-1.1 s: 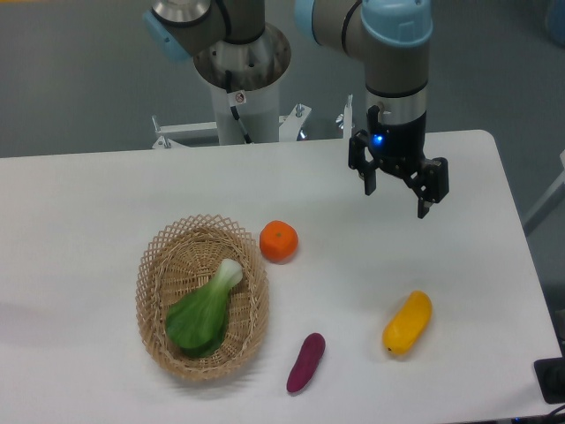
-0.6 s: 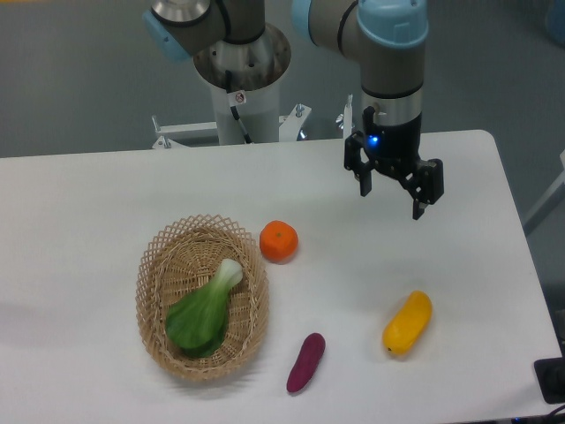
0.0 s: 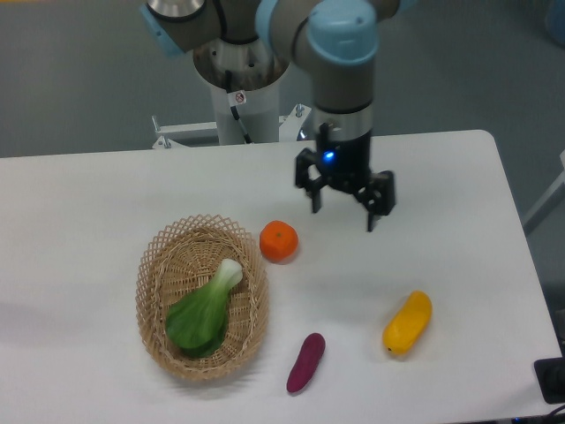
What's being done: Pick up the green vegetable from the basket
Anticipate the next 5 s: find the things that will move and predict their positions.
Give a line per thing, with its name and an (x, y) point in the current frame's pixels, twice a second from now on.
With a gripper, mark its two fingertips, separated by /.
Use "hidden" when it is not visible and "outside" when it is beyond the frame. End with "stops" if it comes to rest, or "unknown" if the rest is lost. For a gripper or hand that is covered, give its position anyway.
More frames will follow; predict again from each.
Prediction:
green bok choy: (203, 311) (203, 311) (203, 311) (203, 311) (203, 311) (203, 312) (208, 315) (221, 318) (272, 296) (346, 260) (400, 234)
gripper: (369, 228)/(318, 211) (278, 261)/(235, 240) (240, 279)/(200, 256) (238, 288)/(200, 264) (239, 291)/(201, 268) (235, 287)/(217, 277) (234, 288)/(219, 279) (241, 288)/(225, 280) (299, 271)/(281, 263) (385, 230)/(367, 221) (437, 206)/(419, 197)

